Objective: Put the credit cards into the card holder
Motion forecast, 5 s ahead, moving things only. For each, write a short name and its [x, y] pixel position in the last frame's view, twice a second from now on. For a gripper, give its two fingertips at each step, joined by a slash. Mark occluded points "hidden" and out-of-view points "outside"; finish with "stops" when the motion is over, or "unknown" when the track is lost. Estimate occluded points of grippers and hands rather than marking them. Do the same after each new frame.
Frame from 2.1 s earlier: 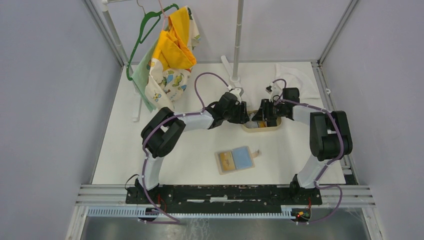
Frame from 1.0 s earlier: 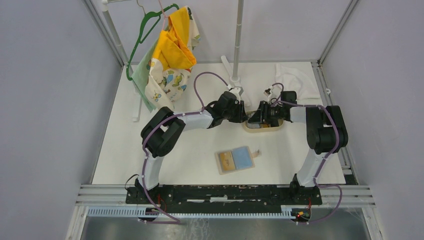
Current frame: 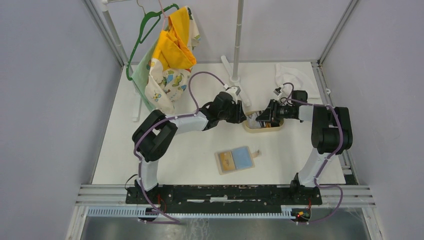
grey card with black stripe: [257, 120] [262, 118] [269, 111] [252, 116] [240, 139] [236, 147] [239, 147] [231, 146] [227, 154] [228, 158] [229, 159]
robot's left gripper: [242, 118]/[246, 119] [237, 120]/[242, 120] [231, 122]/[237, 124] [221, 135]/[224, 140] [220, 137]/[224, 144] [230, 145]/[234, 157] [237, 146]/[237, 146] [225, 138]/[225, 138] [223, 149]/[223, 149] [224, 152]/[224, 152] [226, 154]/[226, 154]
robot's right gripper: [256, 119]/[258, 120] [261, 118]/[262, 119] [270, 113]/[270, 113] [256, 109]/[256, 109] [241, 143]/[241, 143] [240, 147]/[240, 147] [239, 148]/[239, 148] [242, 147]/[241, 128] [252, 160]/[246, 144] [251, 164]/[245, 153] [251, 165]/[246, 158]

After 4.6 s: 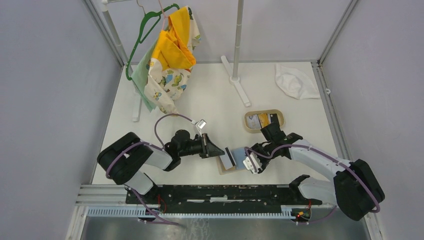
grey card with black stripe: [228, 158] [229, 160] [229, 160] [230, 160] [232, 161] [234, 161] [235, 160] stops
robot's left gripper: [224, 153]/[224, 153] [226, 154]/[226, 154] [226, 155]/[226, 155] [226, 156]/[226, 156] [228, 157]/[228, 157] [231, 156]/[231, 156] stops
robot's right gripper: [251, 165]/[245, 156] [251, 165]/[246, 158] [251, 165]/[246, 158] [251, 165]/[246, 158] [251, 165]/[246, 158] [251, 165]/[246, 158] [251, 165]/[246, 158] [251, 165]/[246, 157] [251, 165]/[246, 156] [247, 161]/[244, 155] [245, 151]/[245, 149]

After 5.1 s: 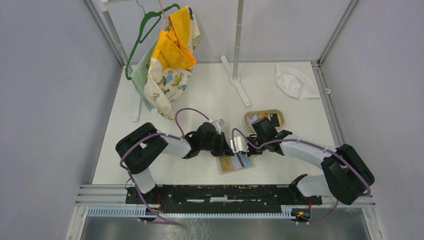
robot's left gripper: [233, 154]/[233, 154] [233, 154]/[234, 154] [233, 154]/[234, 154] [233, 154]/[234, 154] [233, 154]/[235, 154] [233, 154]/[235, 154] [231, 154]/[234, 153] [226, 148]/[229, 148] [213, 140]/[223, 144] [216, 147]/[220, 149] [222, 155]/[223, 156]
robot's right gripper: [245, 151]/[245, 148] [240, 155]/[239, 152] [228, 163]/[228, 163] [228, 164]/[228, 164] [230, 162]/[230, 162] [234, 161]/[234, 161] [235, 160]/[235, 160] [240, 149]/[239, 145] [242, 151]/[241, 144] [241, 156]/[242, 149] [240, 156]/[242, 151]

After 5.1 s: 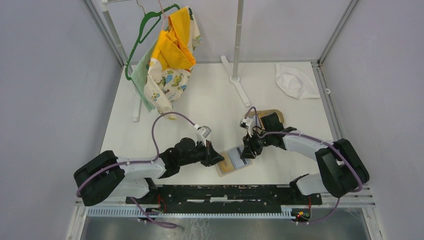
robot's left gripper: [223, 158]/[224, 158] [230, 162]/[230, 162] [230, 160]/[230, 160] [231, 159]/[231, 159] [232, 159]/[232, 159] [232, 159]/[232, 159] [232, 159]/[232, 159] [232, 159]/[232, 159] [232, 159]/[232, 159] [230, 160]/[230, 160] [227, 157]/[232, 159]
robot's right gripper: [240, 157]/[243, 152] [241, 157]/[244, 152] [239, 156]/[243, 151] [240, 155]/[244, 149] [240, 152]/[244, 147] [240, 154]/[243, 150] [239, 155]/[242, 151] [237, 154]/[240, 151] [235, 154]/[237, 151] [235, 157]/[236, 155] [233, 162]/[234, 159]

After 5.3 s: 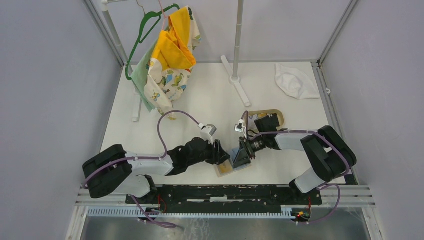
grey card with black stripe: [232, 158] [225, 163] stops
robot's left gripper: [223, 154]/[229, 156] [220, 151]/[223, 152] [222, 156]/[222, 156] [228, 155]/[228, 155] [225, 129]/[231, 132] [227, 130]/[240, 135] [230, 135]/[242, 139] [232, 131]/[244, 134] [236, 125]/[246, 127] [239, 128]/[247, 129] [241, 129]/[247, 131]
robot's right gripper: [233, 166]/[234, 163] [233, 169]/[233, 165] [234, 166]/[233, 159] [244, 145]/[247, 131] [250, 108]/[261, 93] [261, 116]/[273, 108] [262, 120]/[273, 117] [260, 120]/[271, 119] [259, 117]/[269, 117] [254, 120]/[262, 121] [252, 120]/[258, 121]

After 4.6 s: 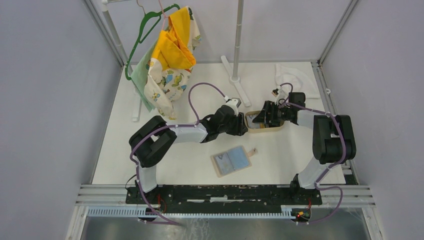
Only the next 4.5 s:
gold credit card: [264, 121] [264, 121] hidden hidden hidden [261, 120] [262, 120] [265, 116] [269, 110] [256, 112]
robot's left gripper: [240, 128]/[247, 130] [242, 129]/[247, 131] [243, 130]/[248, 132] [243, 130]/[248, 132] [244, 130]/[249, 131] [243, 128]/[249, 129] [239, 127]/[245, 128] [236, 127]/[242, 129] [231, 128]/[235, 130] [231, 132]/[234, 136]
robot's right gripper: [253, 121]/[261, 121] [252, 120]/[258, 121] [251, 120]/[255, 121] [249, 125]/[253, 125] [249, 124]/[253, 124] [252, 121]/[256, 122] [256, 120]/[259, 121] [262, 121]/[262, 121] [270, 110]/[270, 110] [259, 112]/[259, 112]

